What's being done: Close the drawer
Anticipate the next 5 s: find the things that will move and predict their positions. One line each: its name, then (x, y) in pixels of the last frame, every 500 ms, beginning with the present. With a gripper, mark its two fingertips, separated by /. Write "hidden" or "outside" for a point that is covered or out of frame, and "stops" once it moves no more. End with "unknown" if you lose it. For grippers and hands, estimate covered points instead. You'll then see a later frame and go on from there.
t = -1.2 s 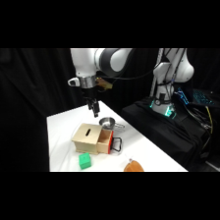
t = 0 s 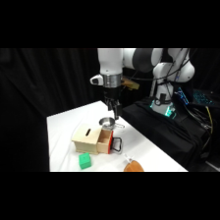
red-fronted wooden drawer: (104, 142) (104, 142) (104, 142) (104, 142) (102, 141) (97, 140) (93, 139) (90, 138) stops
black robot gripper: (116, 120)/(109, 110) (125, 126)/(118, 115) (125, 135)/(120, 123) (120, 141)/(116, 130) (113, 145)/(111, 134) (105, 147)/(105, 135) (99, 146)/(102, 135) (95, 144)/(99, 133) (95, 143)/(98, 132) (105, 136)/(105, 126) (119, 127)/(115, 117)

